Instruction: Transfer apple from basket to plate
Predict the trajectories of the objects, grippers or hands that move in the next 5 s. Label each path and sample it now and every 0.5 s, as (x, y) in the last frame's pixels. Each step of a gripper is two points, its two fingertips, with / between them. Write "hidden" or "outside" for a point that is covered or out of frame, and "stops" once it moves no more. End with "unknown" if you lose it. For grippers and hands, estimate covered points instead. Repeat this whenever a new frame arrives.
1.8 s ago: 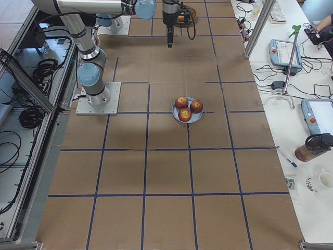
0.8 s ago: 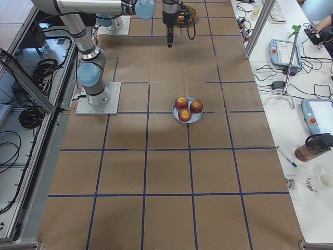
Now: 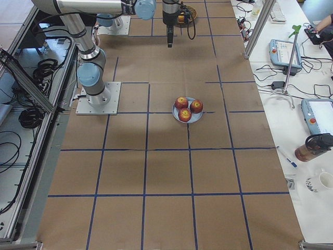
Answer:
yellow-red apple: (181, 18) (181, 18) (181, 18) (181, 18) (181, 18) (181, 18) (181, 18) (181, 18) (180, 24) (180, 32) (179, 40)
robot's left gripper: outside/(173, 6) outside/(177, 4) (183, 1)/(181, 6) (184, 7)/(182, 12) (185, 12)/(183, 17) (183, 15)/(181, 21) (183, 16)/(182, 20) (183, 13)/(182, 17) (182, 11)/(182, 15) (178, 23)/(179, 28) (179, 39)/(180, 44)

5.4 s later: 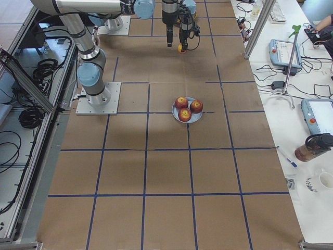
robot's left gripper: (181, 47)/(183, 52) (183, 50)/(184, 56) (183, 52)/(184, 57) (182, 50)/(184, 58) (183, 40)/(185, 48) (182, 8)/(183, 16) outside outside outside stops
robot's right gripper: (170, 36)/(170, 47) (171, 35)/(171, 45) (174, 35)/(174, 45) (176, 35)/(176, 45) (176, 35)/(176, 45) (176, 35)/(176, 46) (177, 34)/(177, 44) (182, 30)/(181, 39) (185, 33)/(184, 42) (184, 42)/(183, 50) (184, 49)/(184, 57)

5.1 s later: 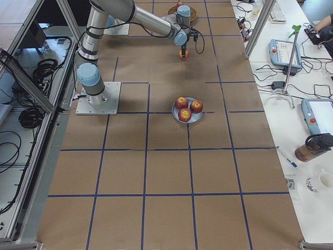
yellow-red apple: (184, 53) (184, 53) (186, 48) (187, 44) (186, 58) (184, 72) (182, 86) (185, 92) (187, 98) (189, 102) (189, 102)
robot's right gripper: (184, 50)/(184, 58) (184, 52)/(184, 59) (187, 49)/(186, 54) (187, 44)/(187, 49) (186, 48)/(187, 53) (185, 64)/(187, 71) (181, 84)/(183, 92) (185, 95)/(187, 102) (187, 100)/(189, 107) (187, 99)/(189, 108) (187, 90)/(191, 102)

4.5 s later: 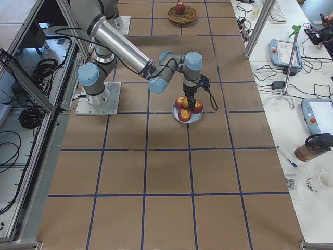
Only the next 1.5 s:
robot's right gripper: (187, 99)/(189, 108) (187, 90)/(191, 102) (184, 65)/(187, 77) (175, 40)/(176, 50)

